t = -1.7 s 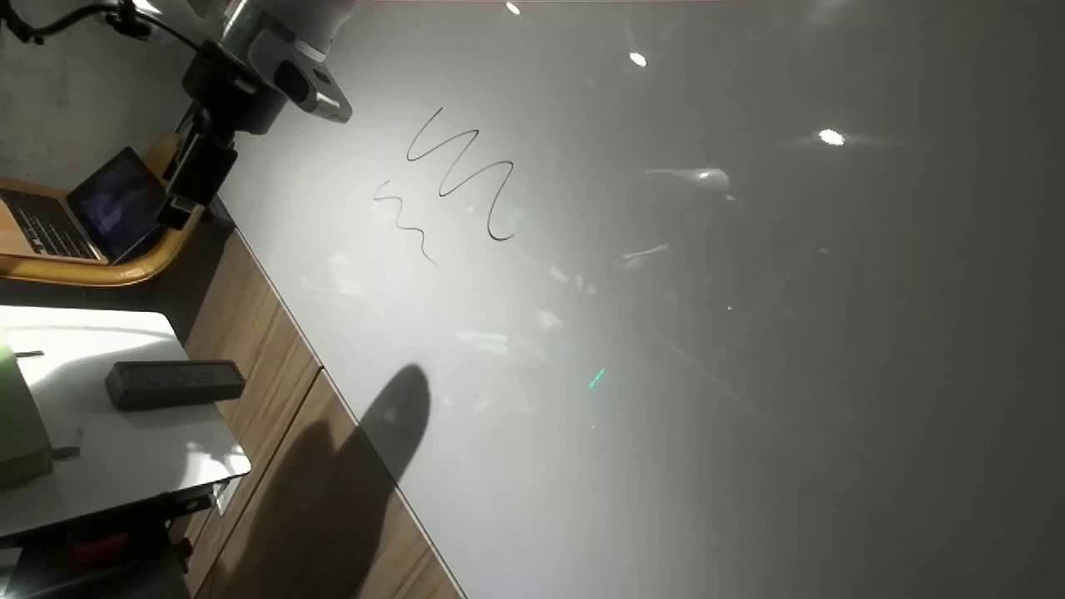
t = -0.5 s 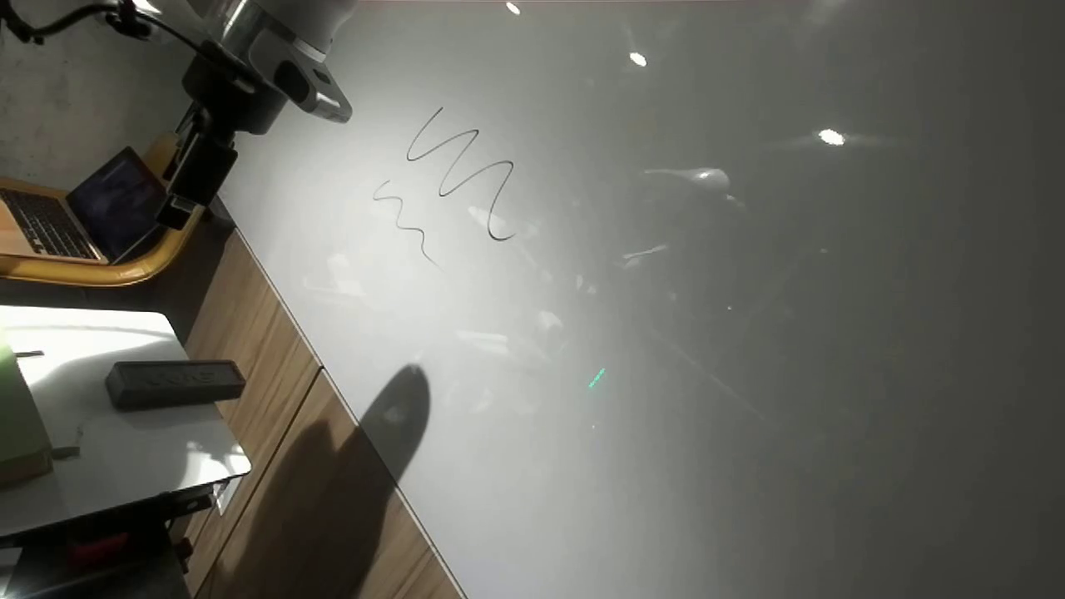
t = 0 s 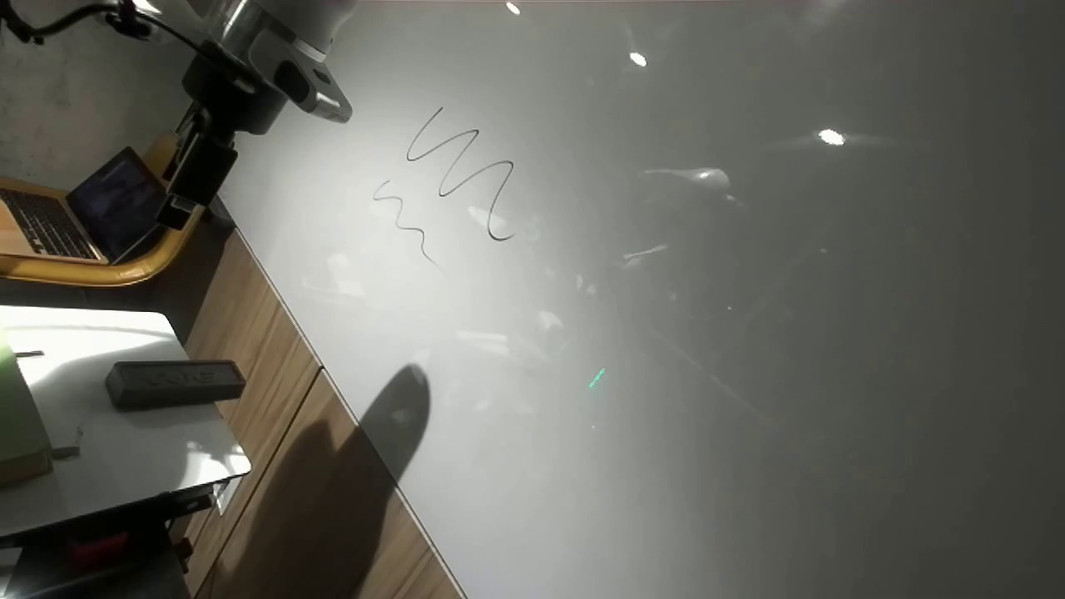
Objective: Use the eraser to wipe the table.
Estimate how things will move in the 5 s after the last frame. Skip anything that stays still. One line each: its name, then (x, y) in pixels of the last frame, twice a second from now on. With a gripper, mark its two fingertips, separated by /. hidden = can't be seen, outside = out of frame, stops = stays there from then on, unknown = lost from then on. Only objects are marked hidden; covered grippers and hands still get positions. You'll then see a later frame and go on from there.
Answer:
gripper: (167, 225)/(170, 185) (167, 225)/(170, 185) (167, 225)/(170, 185) (171, 226)/(173, 186) (247, 244)/(222, 210) (266, 283)/(238, 248) (229, 336)/(204, 297) (214, 382)/(183, 344) (201, 373)/(171, 335) (194, 382)/(168, 343) (196, 388)/(172, 348)

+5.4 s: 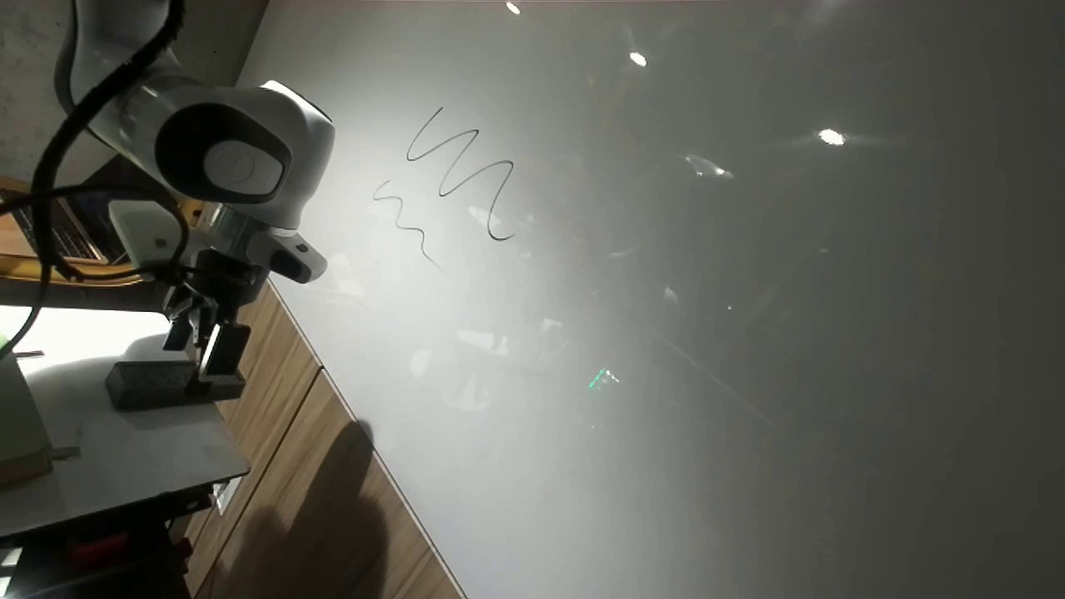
black whiteboard eraser: (175, 384) (175, 384) (175, 384) (175, 383) (186, 368) (267, 279) (358, 185) (412, 122) (421, 108) (421, 112) (415, 119)
gripper: (194, 395)/(171, 353) (180, 403)/(158, 360) (179, 400)/(156, 358) (175, 399)/(158, 367) (186, 381)/(171, 357) (265, 297)/(245, 281) (362, 192)/(343, 183) (417, 125)/(399, 121) (427, 117)/(409, 113) (432, 122)/(414, 117) (417, 131)/(401, 125)

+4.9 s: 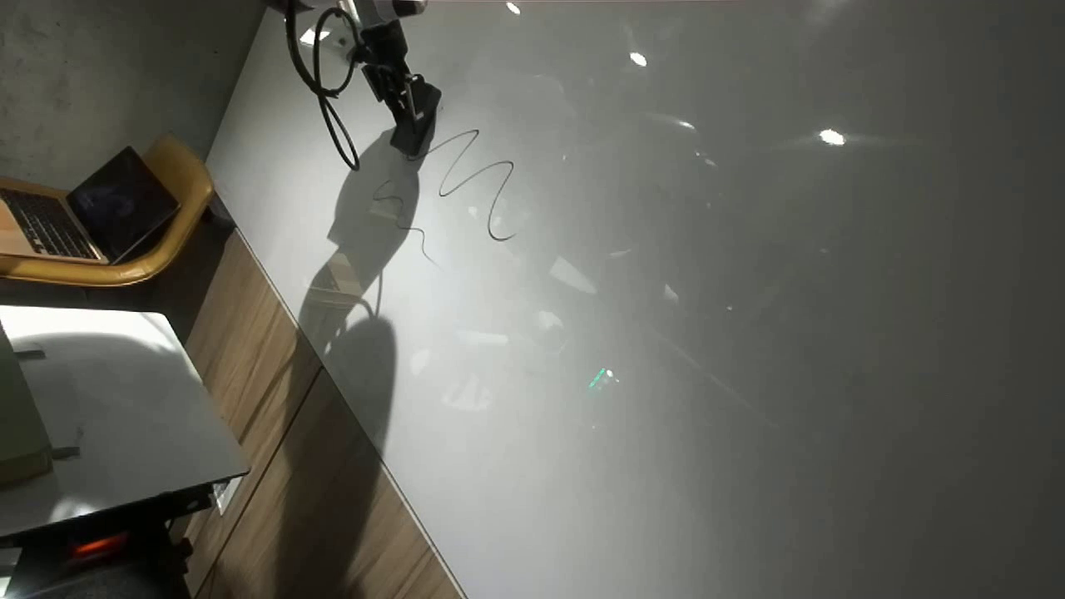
black whiteboard eraser: (416, 118) (411, 124) (428, 136) (499, 163) (570, 193) (527, 229) (518, 222) (487, 194) (455, 169) (428, 149) (408, 144)
gripper: (420, 131)/(403, 124) (414, 135)/(397, 128) (434, 149)/(417, 142) (506, 176)/(489, 171) (580, 208)/(560, 201) (525, 248)/(510, 238) (521, 245)/(506, 234) (488, 213)/(474, 203) (456, 170)/(442, 162) (430, 162)/(416, 153) (404, 156)/(390, 146)

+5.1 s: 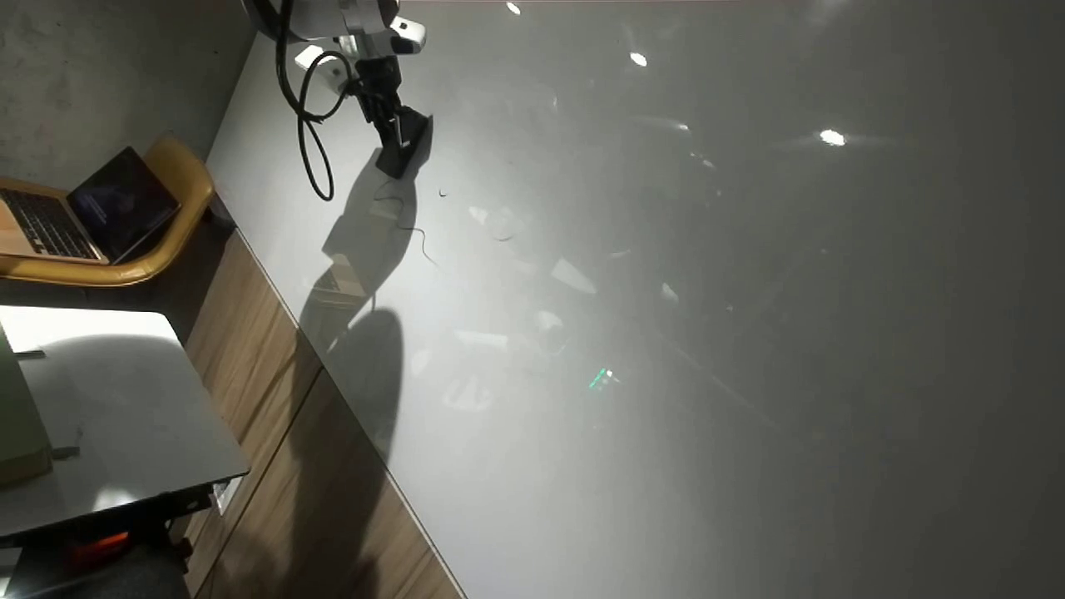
black whiteboard eraser: (403, 143) (423, 154) (480, 187) (529, 225) (504, 211) (492, 194) (494, 176) (497, 157) (494, 169) (489, 209) (469, 234)
gripper: (405, 157)/(390, 147) (426, 166)/(410, 158) (487, 203)/(469, 195) (533, 242)/(516, 233) (516, 234)/(500, 224) (473, 195)/(458, 185) (457, 141)/(441, 134) (479, 144)/(461, 138) (536, 189)/(516, 184) (526, 226)/(507, 218) (461, 264)/(446, 254)

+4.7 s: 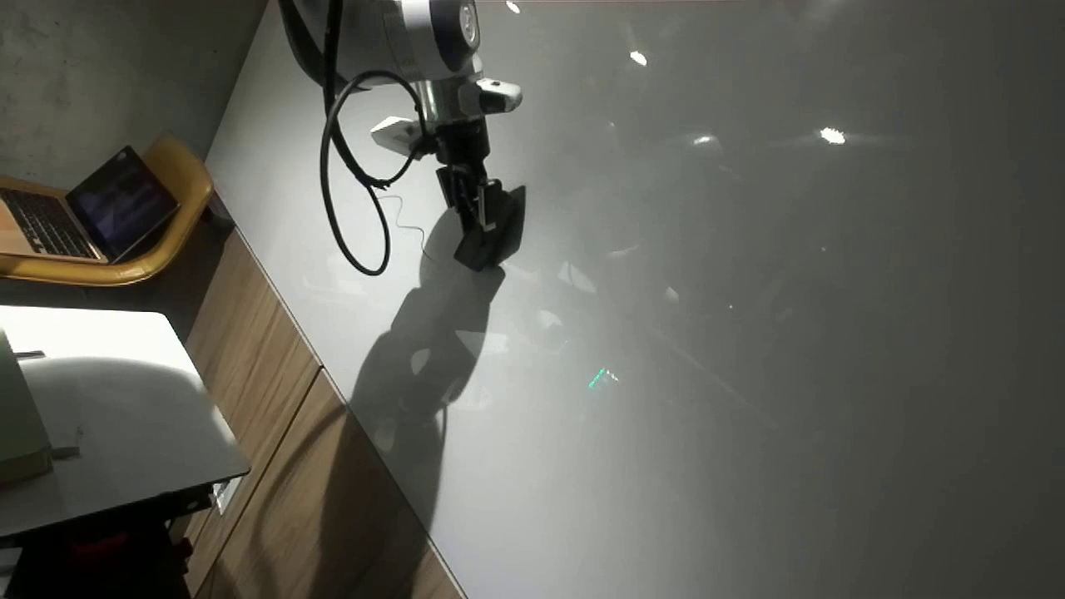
black whiteboard eraser: (486, 228) (455, 239) (424, 250) (404, 225) (384, 200) (371, 185) (376, 190) (400, 210) (445, 256) (452, 292) (390, 304)
gripper: (490, 243)/(473, 235) (449, 272)/(434, 262) (426, 265)/(412, 255) (402, 238)/(387, 230) (385, 210)/(370, 205) (374, 197)/(359, 193) (377, 200)/(362, 196) (403, 219)/(388, 215) (447, 265)/(432, 260) (488, 319)/(473, 310) (362, 310)/(351, 302)

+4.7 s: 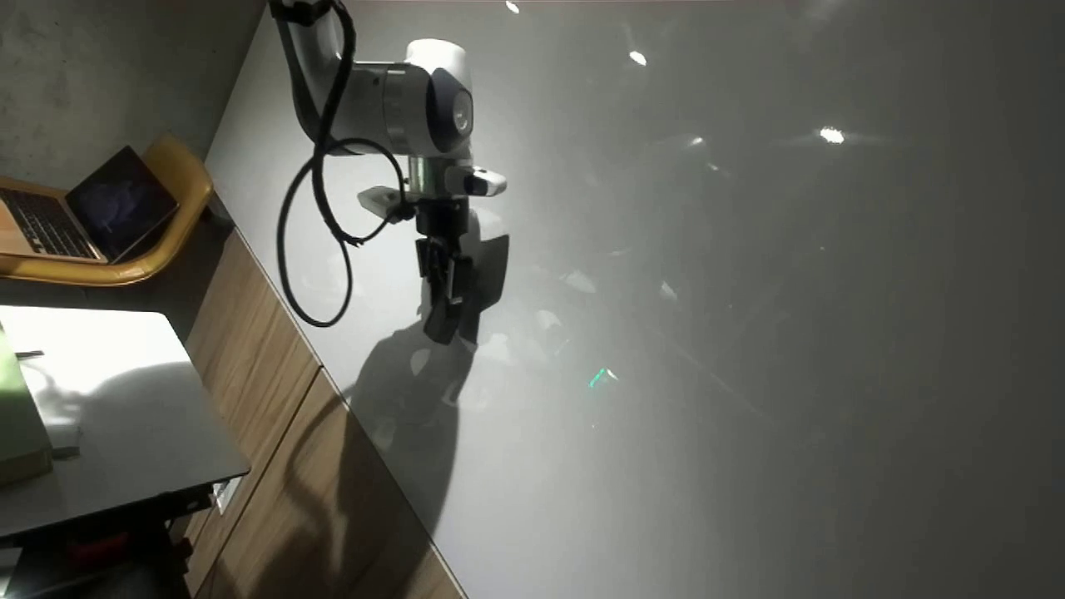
black whiteboard eraser: (449, 301) (361, 305) (278, 324) (219, 353) (193, 367) (190, 377) (186, 388) stops
gripper: (456, 318)/(442, 308) (342, 306)/(330, 300) (271, 334)/(259, 321) (202, 373)/(191, 354) (187, 376)/(174, 355) (188, 378)/(174, 356) (198, 384)/(175, 350) (184, 381)/(174, 366) (186, 369)/(178, 358) (224, 309)/(209, 294) (309, 226)/(274, 200)

